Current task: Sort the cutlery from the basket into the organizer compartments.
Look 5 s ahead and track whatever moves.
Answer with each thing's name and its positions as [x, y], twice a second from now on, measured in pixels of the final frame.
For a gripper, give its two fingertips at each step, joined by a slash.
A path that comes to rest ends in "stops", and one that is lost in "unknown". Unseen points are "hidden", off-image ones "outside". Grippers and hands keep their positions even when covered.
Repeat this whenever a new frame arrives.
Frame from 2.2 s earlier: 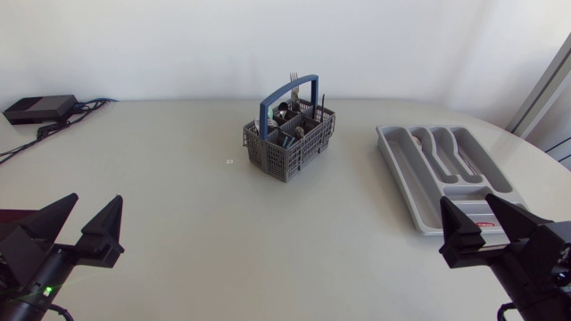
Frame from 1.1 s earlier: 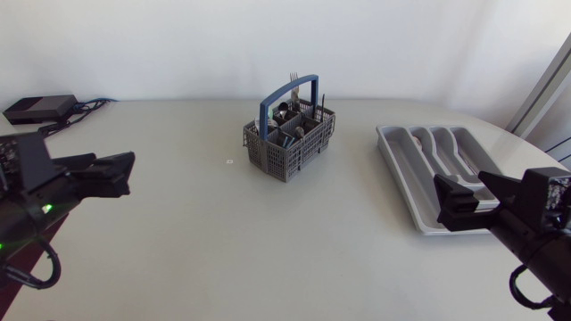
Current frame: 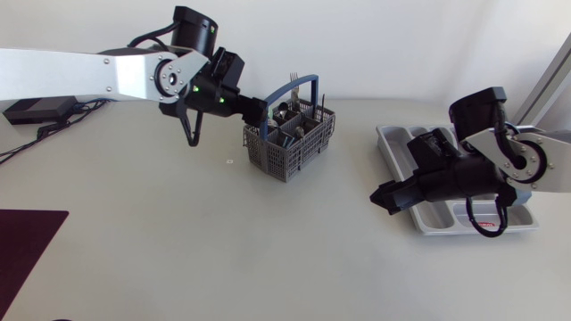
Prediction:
gray cutlery basket with blue handle: [289, 136] [289, 136] [272, 159] [255, 193] [251, 206] [252, 205] [253, 204] [264, 197] [272, 190] stops
light blue chopsticks: [285, 149] [284, 149] [266, 178] [241, 223] [231, 240] [230, 239] [230, 237] [225, 222] [227, 206] [227, 198] [227, 198]
small metal spoon: [293, 143] [292, 143] [275, 168] [251, 210] [242, 227] [241, 225] [240, 224] [240, 214] [244, 202] [243, 196] [243, 196]
metal table knife: [306, 123] [305, 123] [290, 144] [277, 177] [278, 188] [281, 188] [284, 187] [291, 189] stops
robot's left gripper: [242, 111]/[268, 122] [264, 119]/[274, 123] [251, 139]/[255, 142] [207, 199]/[213, 204] [155, 199]/[172, 218] [180, 240]/[181, 241] [200, 229]/[200, 230] [216, 201]/[216, 201] [230, 179]/[230, 180] [210, 182]/[214, 187] [187, 178]/[197, 200]
robot's right gripper: [369, 201]/[399, 190] [358, 200]/[387, 187] [358, 196]/[389, 182] [354, 194]/[386, 176] [340, 199]/[369, 184] [324, 171]/[331, 168] [302, 173]/[306, 171] [318, 190]/[322, 189] [325, 200]/[330, 198] [326, 198]/[334, 195] [324, 208]/[349, 189]

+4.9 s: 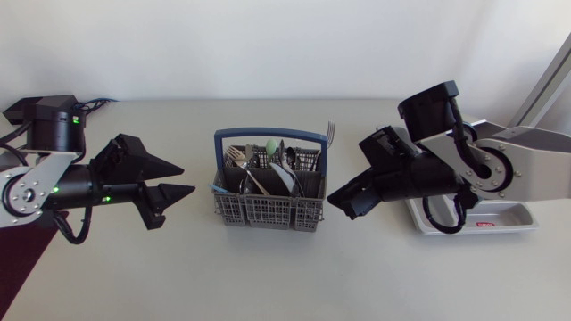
light blue chopsticks: [227, 198] [227, 198] [227, 198] [228, 197] [230, 193] [218, 174] [198, 144] [224, 201] [239, 214] [241, 217] [248, 224]
robot's left gripper: [186, 177]/[196, 196] [206, 180]/[214, 206] [217, 186]/[222, 202] [225, 194]/[227, 200] [230, 194]/[230, 194] [217, 167]/[218, 167] [192, 144]/[193, 144] [216, 199]/[216, 200] [234, 213]/[234, 214] [234, 213]/[234, 214] [233, 208]/[233, 214]
robot's right gripper: [326, 202]/[350, 187] [315, 223]/[340, 197] [313, 227]/[338, 200] [309, 235]/[333, 208] [308, 236]/[331, 209] [306, 230]/[330, 201] [307, 237]/[330, 192] [285, 267]/[301, 213] [259, 275]/[272, 225] [257, 262]/[262, 243] [259, 254]/[260, 251]

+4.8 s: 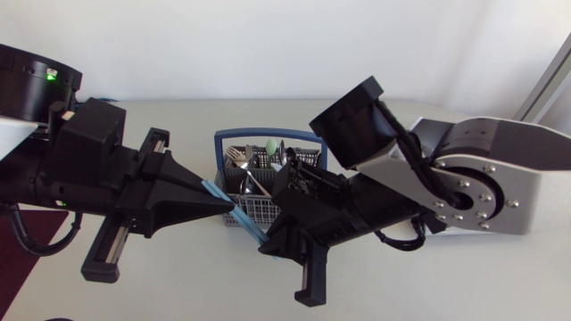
gray cutlery basket with blue handle: [270, 186] [270, 186] [270, 186] [270, 186] [270, 186] [270, 186] [270, 186] [270, 186] [270, 186] [276, 191] [279, 193]
light blue chopsticks: [241, 219] [258, 231] [315, 206] [408, 157] [429, 166] [410, 181] [410, 188] stops
small metal spoon: [243, 196] [243, 196] [243, 196] [243, 196] hidden hidden hidden hidden hidden hidden [247, 161]
metal table knife: [291, 187] [291, 187] [291, 187] [291, 187] [291, 187] [291, 187] [291, 187] [291, 187] [291, 187] [299, 193] [303, 196]
robot's left gripper: [234, 214]/[234, 215] [232, 163]/[233, 183] [182, 68]/[197, 82] [218, 144]/[240, 164] [232, 179]/[253, 197] [230, 182]/[251, 199] [228, 181]/[246, 195] [233, 186]/[245, 197] [241, 194]/[244, 197] [249, 189]/[249, 190] [249, 167]/[249, 168]
robot's right gripper: [259, 255]/[260, 249] [264, 257]/[264, 255] [321, 236]/[322, 234] [413, 178]/[413, 178] [425, 191]/[426, 191] [412, 199]/[416, 199] [403, 190]/[431, 185] [392, 188]/[424, 178] [391, 193]/[423, 182] [388, 193]/[420, 181] [376, 200]/[407, 181]

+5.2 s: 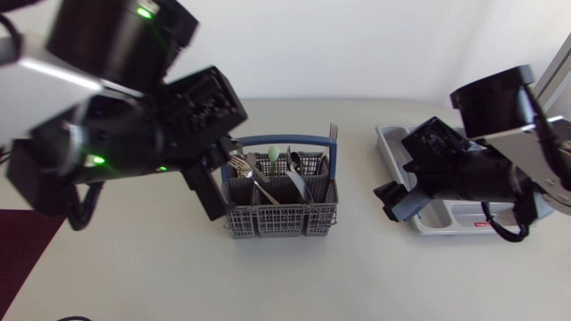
small metal spoon: [247, 161] [265, 120] [320, 152] [334, 161] [337, 164] [341, 166] [362, 177] [388, 189] [418, 199] [463, 202] [476, 211]
robot's left gripper: [232, 151]/[233, 152] [239, 110]/[240, 110] [299, 148]/[300, 148] [316, 153]/[317, 153] [319, 157]/[319, 157] [317, 158]/[319, 158] [315, 158]/[320, 160] [298, 103]/[322, 107] [250, 147]/[270, 160] [251, 189]/[268, 208] [265, 197]/[281, 219]
robot's right gripper: [373, 196]/[405, 171] [365, 188]/[402, 147] [354, 190]/[386, 149] [340, 179]/[358, 154] [335, 178]/[343, 167] [336, 174]/[339, 170] [336, 176]/[337, 175] [351, 194]/[352, 193] [410, 209]/[410, 209] [462, 212]/[462, 211] [478, 218]/[478, 217]

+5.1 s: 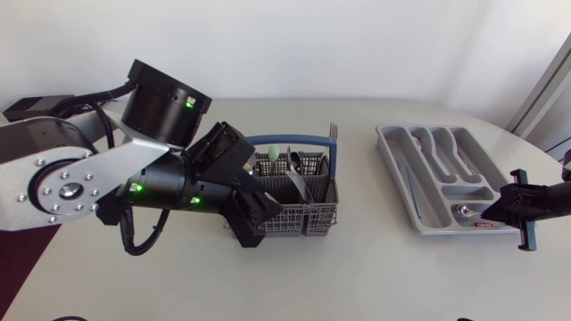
metal table knife: [303, 196] [303, 196] [303, 196] [303, 196] [305, 196] [306, 196] [306, 176] [304, 140] [307, 132] [319, 160] [321, 170]
robot's left gripper: [265, 198]/[281, 219] [265, 199]/[282, 221] [279, 203]/[295, 227] [287, 204]/[304, 226] [301, 196]/[311, 207] [308, 195]/[309, 196] [310, 175]/[310, 175] [307, 141]/[307, 141] [316, 126]/[316, 126] [326, 159]/[326, 159] [325, 168]/[325, 168]
robot's right gripper: [480, 219]/[480, 219] [480, 211]/[480, 201] [487, 221]/[488, 196] [449, 236]/[453, 209] [406, 245]/[415, 215] [384, 256]/[393, 226] [369, 267]/[377, 235] [361, 237]/[374, 204] [338, 207]/[353, 172] [314, 213]/[326, 183] [310, 215]/[312, 211]

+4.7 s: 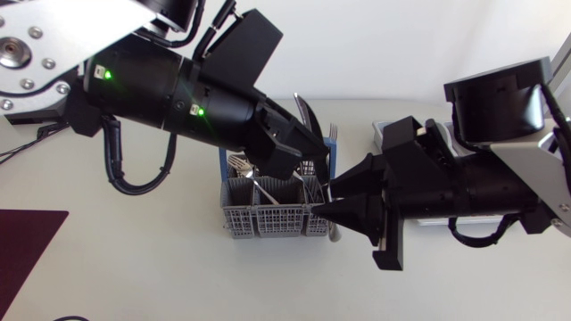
metal table knife: [321, 167] [320, 172] [365, 169] [410, 166] [455, 149] [484, 136] [487, 138] [482, 144] [475, 156] [474, 159] hidden
robot's left gripper: [326, 163]/[326, 163] [323, 164]/[326, 166] [307, 121]/[333, 136] [256, 80]/[286, 92] [259, 153]/[283, 175] [264, 171]/[287, 194] [267, 174]/[289, 199] [267, 179]/[289, 204] [265, 180]/[287, 205] [265, 175]/[287, 199] [266, 174]/[288, 197]
robot's right gripper: [310, 213]/[317, 195] [311, 215]/[312, 213] [328, 220]/[328, 218] [402, 191]/[403, 190] [460, 158]/[461, 158] [476, 153]/[477, 153] [485, 151]/[486, 151] [479, 159]/[480, 159] [468, 164]/[480, 163] [457, 143]/[481, 139] [386, 175]/[410, 161]

